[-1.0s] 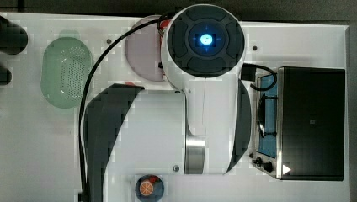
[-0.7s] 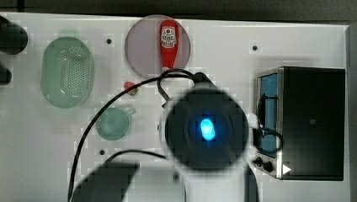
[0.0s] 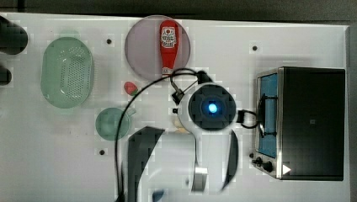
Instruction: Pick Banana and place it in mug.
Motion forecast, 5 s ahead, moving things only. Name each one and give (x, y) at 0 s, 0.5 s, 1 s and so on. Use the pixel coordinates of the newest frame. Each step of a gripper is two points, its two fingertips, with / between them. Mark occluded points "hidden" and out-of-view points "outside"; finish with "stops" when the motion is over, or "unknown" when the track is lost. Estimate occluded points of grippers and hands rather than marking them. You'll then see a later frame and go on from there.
yellow peeled banana: (184, 122) hidden hidden hidden hidden hidden (177, 121) (139, 129) (104, 131) (106, 128) (114, 126)
gripper: (203, 130)/(183, 104) (196, 137)/(175, 122) (196, 120)/(176, 109) (196, 131)/(180, 122) (191, 121)/(181, 116) (199, 126)/(188, 121) (194, 114)/(181, 108) (132, 125)/(119, 124) (98, 137)/(86, 135) (104, 128)/(93, 123) (119, 138)/(99, 127)

